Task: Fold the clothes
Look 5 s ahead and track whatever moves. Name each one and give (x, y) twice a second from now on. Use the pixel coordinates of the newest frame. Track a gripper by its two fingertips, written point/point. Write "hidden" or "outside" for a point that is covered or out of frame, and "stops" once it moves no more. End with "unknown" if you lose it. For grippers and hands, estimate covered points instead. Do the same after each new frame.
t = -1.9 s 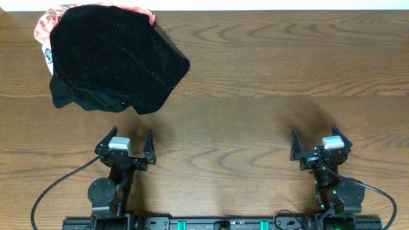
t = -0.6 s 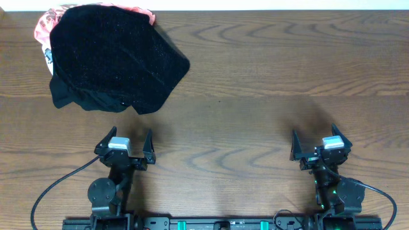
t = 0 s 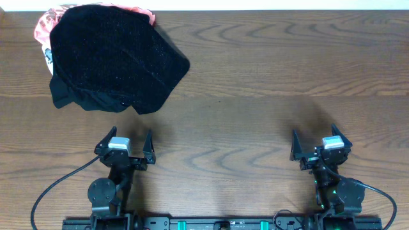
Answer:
black velvet skirt with buttons: (116, 56) (116, 56) (116, 56) (116, 56) (116, 56) (116, 56) (116, 56) (116, 56) (123, 55) (152, 51) (246, 80)
black shirt with small logo: (104, 80) (104, 80) (104, 80) (104, 80) (104, 80) (104, 80) (104, 80) (104, 80) (104, 80) (104, 80) (115, 81)
robot's left gripper: (116, 128)/(148, 131) (116, 128)/(148, 131) (117, 128)/(149, 131) (117, 124)/(149, 125) (121, 93)/(151, 89) (112, 69)/(143, 65) (61, 64)/(93, 53) (69, 86)/(96, 74) (89, 58)/(91, 58) (160, 18)/(161, 18) (237, 41)/(238, 42)
robot's right gripper: (294, 130)/(330, 125) (295, 130)/(330, 125) (295, 129)/(331, 126) (298, 123)/(334, 120) (286, 82)/(318, 77) (266, 75)/(289, 69) (259, 83)/(283, 77) (262, 85)/(288, 80) (264, 84)/(290, 79) (269, 81)/(297, 77) (309, 62)/(346, 58)

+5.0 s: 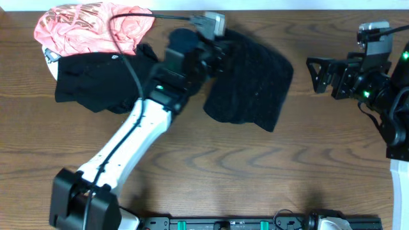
black velvet skirt with buttons: (246, 80) (248, 78) (246, 84) (245, 89) stops
black shirt with small logo: (115, 81) (116, 81) (118, 82) (119, 82) (115, 86) (112, 89) stops
robot's left gripper: (237, 41)/(238, 42) (232, 35)/(246, 40) (186, 57)/(215, 58) (152, 69)/(182, 69) (138, 86)/(167, 85) (113, 86)/(139, 77) (125, 72)/(153, 65) (92, 80)/(119, 65) (92, 82)/(118, 66) (93, 84)/(118, 66) (89, 86)/(114, 68)
robot's right gripper: (309, 62)/(346, 58) (308, 66)/(345, 64) (309, 68)/(346, 66) (299, 70)/(331, 71) (297, 72)/(329, 72) (280, 68)/(311, 63) (232, 73)/(258, 65) (210, 68)/(239, 57) (210, 77)/(241, 72) (217, 87)/(243, 83) (229, 80)/(231, 80)

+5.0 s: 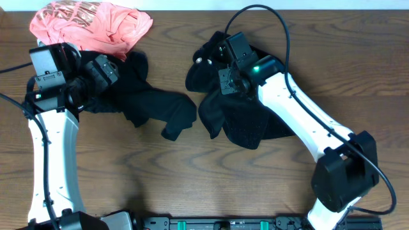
black velvet skirt with buttons: (245, 91) (245, 91) (250, 92) (272, 94) (279, 97) (278, 100) (290, 94) (293, 93) (293, 93) (294, 91) (295, 90)
robot's left gripper: (89, 86)/(114, 68) (87, 97)/(114, 79) (90, 101)/(116, 83) (101, 92)/(127, 78) (142, 77)/(170, 76) (137, 72)/(166, 72) (137, 71)/(166, 71) (164, 66)/(190, 75) (144, 62)/(171, 67) (138, 58)/(165, 61) (140, 56)/(167, 60)
robot's right gripper: (229, 80)/(231, 80) (230, 86)/(230, 86) (244, 86)/(244, 86) (284, 58)/(284, 57) (285, 48)/(285, 48) (284, 52)/(284, 52) (283, 48)/(314, 21) (239, 101)/(265, 83) (237, 123)/(266, 110) (246, 120)/(273, 105) (268, 103)/(286, 94)

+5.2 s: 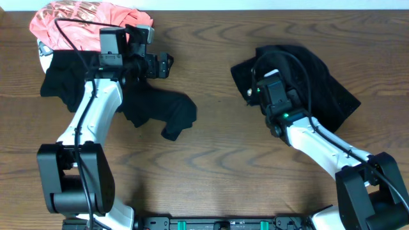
black velvet skirt with buttons: (296, 89) (291, 97) (287, 105) (286, 105) (286, 102) (282, 89) (277, 73) (266, 74) (252, 78) (259, 41) (261, 44)
robot's left gripper: (145, 55)/(171, 59) (155, 58)/(181, 62) (191, 67)/(212, 75) (214, 82)/(234, 93) (212, 82)/(233, 93) (221, 86)/(227, 89) (209, 38)/(210, 39) (189, 2)/(191, 3) (192, 23)/(193, 23) outside (202, 19)/(203, 19)
robot's right gripper: (284, 97)/(290, 94) (287, 78)/(287, 78) (282, 73)/(283, 73) (277, 72)/(278, 71) (276, 60)/(276, 59) (279, 55)/(280, 55) (311, 54)/(312, 54) (319, 55)/(320, 54) (336, 70)/(336, 69) (348, 2)/(349, 2) (339, 32)/(339, 32)

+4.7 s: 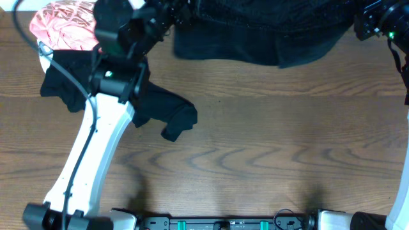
black velvet skirt with buttons: (262, 27) (261, 56) (259, 85) (259, 97) (256, 97) (249, 99) (241, 101) (236, 102) stops
robot's left gripper: outside (204, 52)/(205, 52) (198, 92)/(205, 93) (183, 94)/(214, 98) (156, 102)/(188, 103) (145, 117)/(177, 122) (160, 131)/(189, 139) (175, 95)/(204, 102) (207, 100)/(232, 109) (209, 103)/(233, 110) (226, 117)/(228, 117)
robot's right gripper: outside (328, 69)/(329, 69) (331, 92)/(357, 93) (328, 90)/(350, 92) (305, 94)/(323, 92) (298, 93)/(315, 90) (291, 94)/(309, 90) (280, 92)/(296, 87) (299, 78)/(317, 77) (301, 78)/(319, 77) (303, 79)/(321, 78)

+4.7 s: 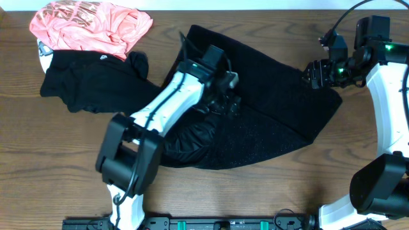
black velvet skirt with buttons: (236, 102) (236, 104) (235, 105) (235, 108) (235, 109) (235, 109) (235, 109) (235, 109) (235, 109) (240, 109) (265, 107)
robot's left gripper: (217, 110)/(237, 116) (221, 125)/(222, 125) (232, 150)/(233, 150) (244, 175)/(255, 183) (238, 172)/(267, 189) (244, 144)/(274, 168) (232, 127)/(264, 148) (224, 117)/(256, 133) (214, 109)/(247, 122) (212, 107)/(245, 120) (211, 106)/(244, 119)
robot's right gripper: (301, 78)/(320, 78) (306, 78)/(325, 78) (311, 74)/(330, 74) (311, 74)/(330, 74) (310, 75)/(330, 75) (313, 86)/(331, 91) (325, 98)/(341, 106) (328, 104)/(343, 113) (329, 104)/(341, 111) (331, 107)/(332, 108) (348, 96)/(348, 96)

